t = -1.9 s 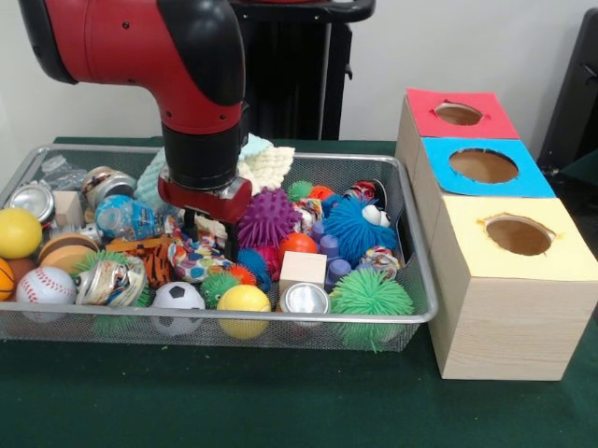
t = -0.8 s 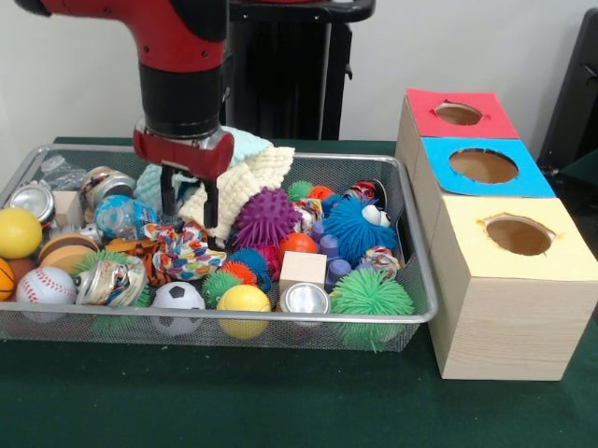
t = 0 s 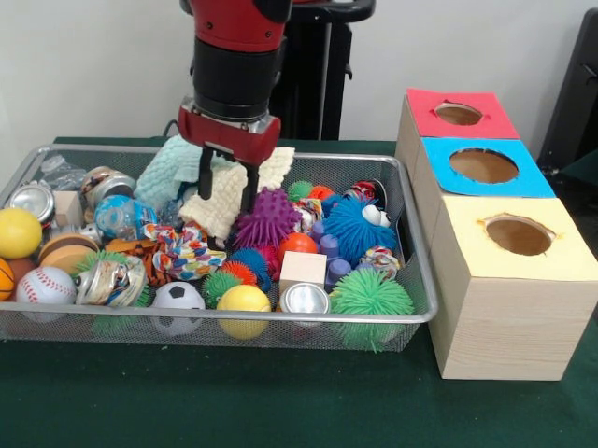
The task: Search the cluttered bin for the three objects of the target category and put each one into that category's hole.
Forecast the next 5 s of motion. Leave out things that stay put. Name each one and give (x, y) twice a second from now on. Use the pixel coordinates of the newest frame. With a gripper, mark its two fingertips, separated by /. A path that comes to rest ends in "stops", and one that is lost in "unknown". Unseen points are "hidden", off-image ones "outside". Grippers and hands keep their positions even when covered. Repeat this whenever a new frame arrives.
gripper: (236, 210)/(204, 198) (235, 214)/(208, 199) (231, 213)/(211, 196) (227, 215)/(210, 197) (186, 222)/(173, 203) (178, 225)/(166, 206) (186, 233)/(174, 213) (187, 253)/(174, 233) (184, 240)/(170, 220) (176, 227)/(163, 206) (174, 235)/(162, 213)

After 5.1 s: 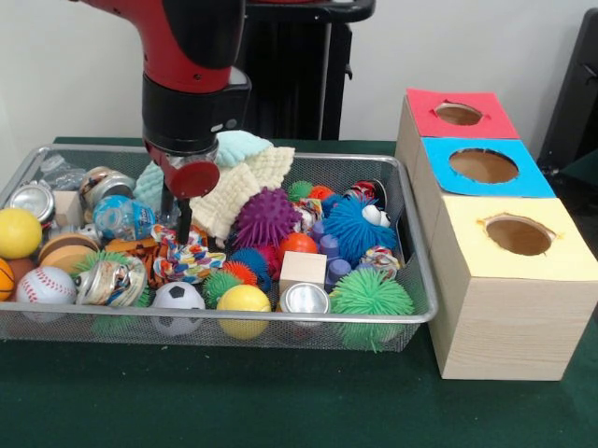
gripper: (174, 235)/(162, 213) (174, 236)/(161, 215) (164, 231)/(152, 209) (143, 229)/(131, 205) (125, 265)/(113, 240) (134, 305)/(120, 279) (153, 301)/(138, 275) (155, 273)/(138, 247) (154, 259)/(138, 234) (169, 245)/(155, 221) (180, 236)/(167, 212)

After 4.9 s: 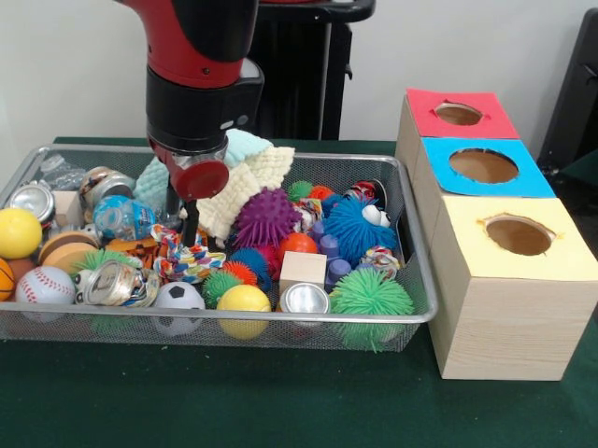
small soccer ball: (178, 308) (178, 308) (178, 308) (178, 308) (178, 308) (184, 309) (188, 309) stops
gripper: (180, 236)/(167, 212) (182, 238)/(169, 215) (172, 241)/(160, 218) (141, 237)/(131, 213) (138, 244)/(128, 220) (144, 272)/(133, 248) (146, 292)/(135, 268) (150, 295)/(137, 271) (148, 258)/(135, 235) (150, 244)/(137, 221) (147, 235)/(135, 214)

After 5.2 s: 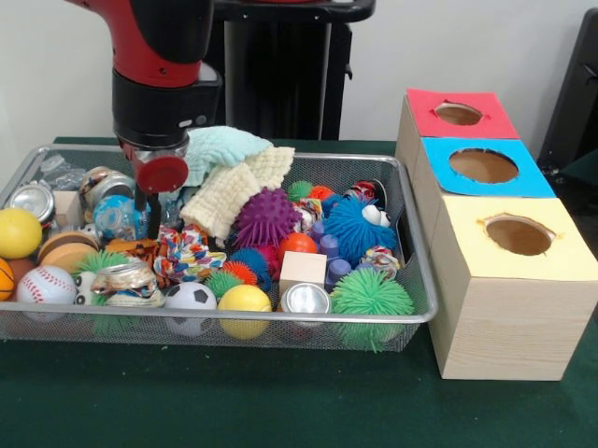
gripper: (145, 228)/(135, 207) (150, 216)/(140, 196) (162, 231)/(151, 211) (163, 234)/(152, 214) (163, 231)/(151, 212) (170, 225)/(157, 206) (177, 219)/(163, 200) (188, 216)/(173, 197) (202, 219)/(186, 200) (223, 226)/(206, 206) (204, 229)/(189, 209)

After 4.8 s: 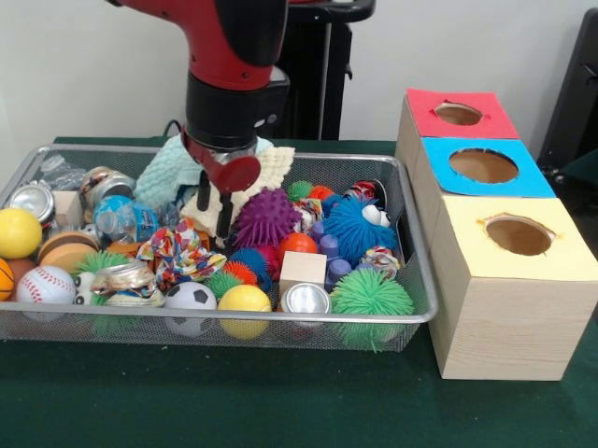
gripper: (213, 228)/(197, 209) (196, 229)/(182, 209) (198, 231)/(184, 211) (197, 232)/(183, 212) (198, 223)/(184, 204) (205, 227)/(190, 207) (217, 243)/(201, 222) (232, 246)/(214, 224) (196, 250)/(181, 228) (140, 271)/(128, 248) (136, 277)/(124, 253)

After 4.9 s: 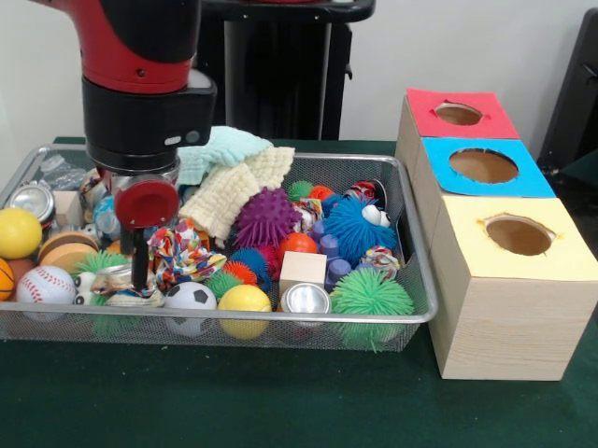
gripper: (133, 277)/(121, 253) (160, 286)/(146, 262) (166, 326)/(150, 301) (168, 324)/(151, 299) (166, 292)/(148, 267) (164, 267)/(146, 242) (174, 250)/(157, 226) (176, 233)/(162, 210) (178, 235)/(164, 213) (194, 257)/(178, 236) (195, 273)/(178, 251)

